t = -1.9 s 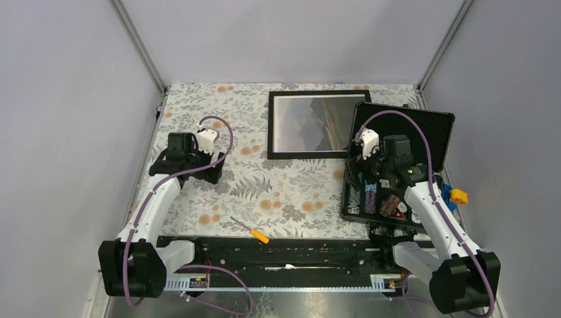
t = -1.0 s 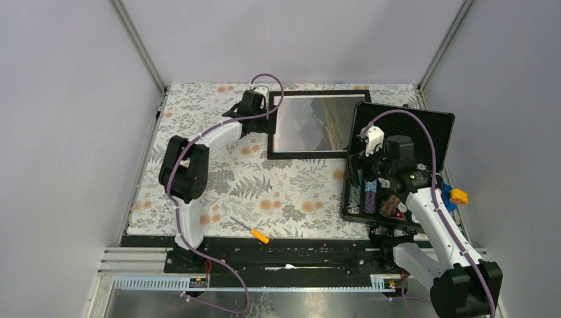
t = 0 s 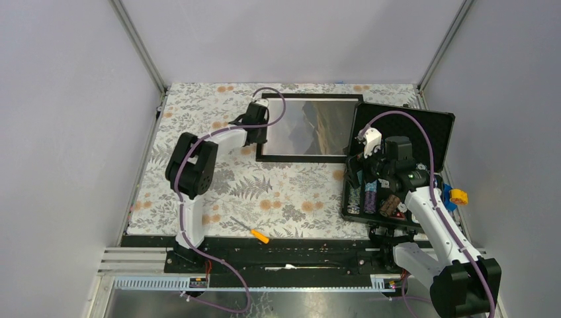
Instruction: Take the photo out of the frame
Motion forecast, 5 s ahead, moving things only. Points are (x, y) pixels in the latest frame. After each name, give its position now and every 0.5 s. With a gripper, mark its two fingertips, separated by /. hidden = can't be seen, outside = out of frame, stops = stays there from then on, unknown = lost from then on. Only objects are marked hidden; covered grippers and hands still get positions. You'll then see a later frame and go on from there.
black picture frame with brown backing: (313, 127) (274, 126) (243, 126) (243, 126) (243, 128) (243, 141) (243, 149) (243, 149) (243, 149) (244, 147) (253, 142)
robot's left gripper: (256, 137)/(261, 138) (208, 139)/(213, 139) (189, 133)/(209, 136) (253, 135)/(262, 152) (268, 150)/(271, 159) (260, 173)/(260, 177) (245, 163)/(247, 181) (212, 168)/(226, 183) (207, 177)/(220, 192) (206, 175)/(218, 189) (206, 159)/(219, 170)
robot's right gripper: (344, 176)/(363, 164) (342, 177)/(361, 164) (341, 179)/(359, 166) (341, 181)/(358, 168) (341, 181)/(358, 168) (339, 180)/(356, 166) (319, 144)/(335, 131) (278, 124)/(293, 111) (275, 126)/(289, 114) (276, 132)/(289, 120) (287, 140)/(299, 130)

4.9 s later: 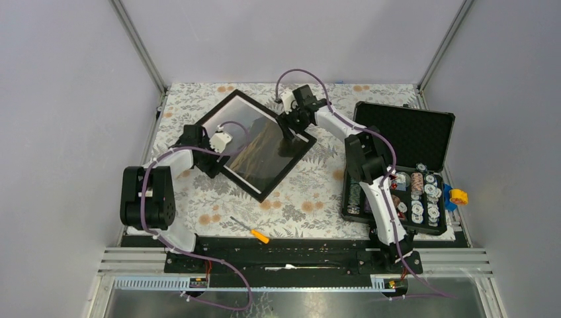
black picture frame with brown backing: (252, 143) (266, 137) (261, 143) (261, 143) (261, 143) (261, 143) (260, 143) (259, 138) (267, 125) (269, 114) (255, 119)
robot's left gripper: (206, 161)/(219, 172) (207, 137)/(220, 146) (232, 129)/(241, 148) (264, 174)/(265, 191) (268, 186)/(268, 191) (270, 184)/(270, 185) (272, 181)/(272, 182) (271, 172)/(274, 182) (244, 128)/(261, 148) (215, 122)/(238, 132) (183, 120)/(207, 121)
robot's right gripper: (285, 139)/(296, 128) (298, 159)/(310, 153) (291, 171)/(304, 167) (294, 159)/(310, 158) (297, 162)/(313, 163) (298, 158)/(313, 162) (290, 155)/(301, 164) (291, 152)/(293, 155) (292, 128)/(295, 129) (299, 104)/(304, 103) (274, 122)/(278, 116)

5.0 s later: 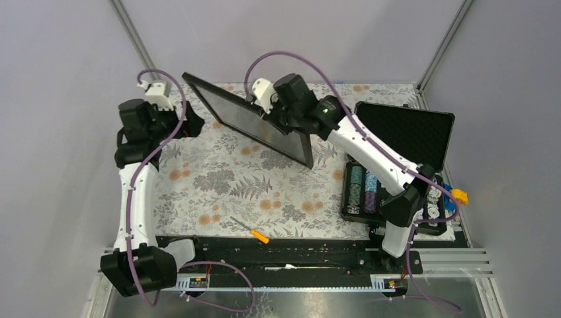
black picture frame with brown backing: (253, 120) (252, 126) (254, 132) (254, 144) (254, 148) (254, 148) (254, 148) (258, 148) (263, 148) (270, 140) (269, 142)
robot's left gripper: (179, 120)/(203, 120) (156, 112)/(182, 111) (163, 125)/(187, 123) (164, 130)/(188, 127) (168, 138)/(191, 135) (181, 169)/(201, 173) (200, 182)/(213, 190) (209, 183)/(219, 190) (209, 164)/(219, 169) (214, 145)/(225, 150) (213, 146)/(225, 152)
robot's right gripper: (275, 123)/(278, 118) (279, 142)/(281, 136) (270, 157)/(271, 152) (262, 191)/(264, 171) (242, 207)/(247, 182) (279, 119)/(296, 108) (289, 129)/(305, 121) (290, 134)/(305, 127) (298, 150)/(313, 143) (300, 166)/(315, 162) (297, 178)/(312, 172)

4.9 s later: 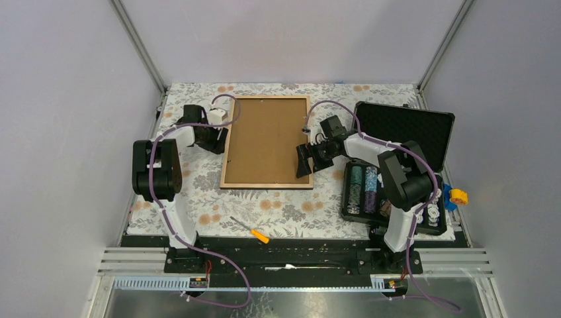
orange-handled screwdriver: (251, 230) (251, 230) (251, 230) (251, 230) (254, 213) (258, 195) (262, 184) stops
robot's left gripper: (213, 145)/(225, 151) (205, 140)/(219, 152) (238, 190)/(238, 212) (258, 215)/(253, 232) (257, 226)/(254, 236) (261, 211)/(260, 215) (270, 174)/(271, 178) (273, 178)/(274, 181) (262, 171)/(267, 181) (264, 185)/(264, 185) (268, 189)/(268, 189)
robot's right gripper: (297, 177)/(312, 172) (299, 181)/(313, 174) (304, 171)/(316, 162) (306, 172)/(318, 163) (306, 172)/(318, 164) (301, 169)/(312, 163) (283, 177)/(291, 170) (275, 177)/(278, 175) (276, 176)/(277, 175) (276, 176)/(278, 174) (274, 181)/(277, 177)

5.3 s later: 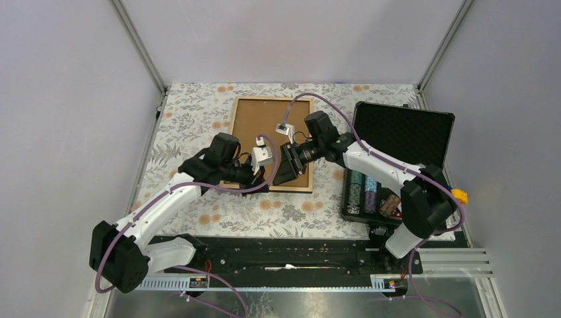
black picture frame with brown backing: (269, 142) (269, 142) (269, 142) (269, 142) (269, 142) (269, 142) (269, 142) (270, 143) (273, 147) (276, 151) (277, 152)
orange-handled screwdriver: (263, 184) (265, 185) (270, 184) (312, 154) (318, 152) (320, 155) (322, 158) (321, 157) (322, 160) stops
robot's left gripper: (269, 189)/(269, 189) (271, 190)/(271, 190) (271, 184)/(273, 193) (262, 173)/(267, 191) (269, 175)/(271, 191) (276, 197)/(276, 200) (274, 184)/(275, 197) (273, 177)/(275, 193) (284, 197)/(284, 201) stops
robot's right gripper: (273, 184)/(275, 181) (273, 184)/(275, 182) (272, 186)/(273, 185) (303, 157)/(305, 156) (313, 157)/(316, 155) (317, 162)/(319, 161) (318, 165)/(320, 164) (317, 161)/(319, 159) (316, 169)/(318, 168) (318, 173)/(320, 171) (322, 168)/(324, 166)

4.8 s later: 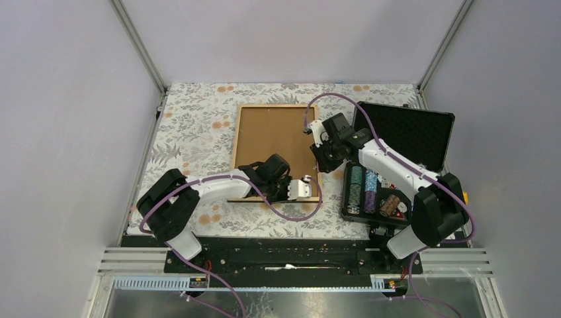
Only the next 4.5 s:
orange-handled screwdriver: (323, 163) (323, 160) (323, 159) (323, 161) (322, 161) (321, 159) (318, 159) (315, 156) (319, 148) (320, 138)
robot's left gripper: (285, 199)/(285, 202) (286, 200)/(286, 203) (286, 200)/(286, 203) (287, 201)/(287, 204) (287, 201)/(287, 204) (287, 201)/(287, 204) (287, 201)/(287, 204) (284, 203)/(283, 206) (250, 197)/(248, 210) (268, 175)/(271, 195)
robot's right gripper: (320, 170)/(323, 167) (322, 164)/(324, 162) (322, 162)/(324, 160) (322, 166)/(324, 163) (322, 166)/(324, 163) (320, 164)/(323, 162) (316, 163)/(318, 161) (312, 162)/(314, 160) (314, 154)/(316, 152) (316, 138)/(319, 136)

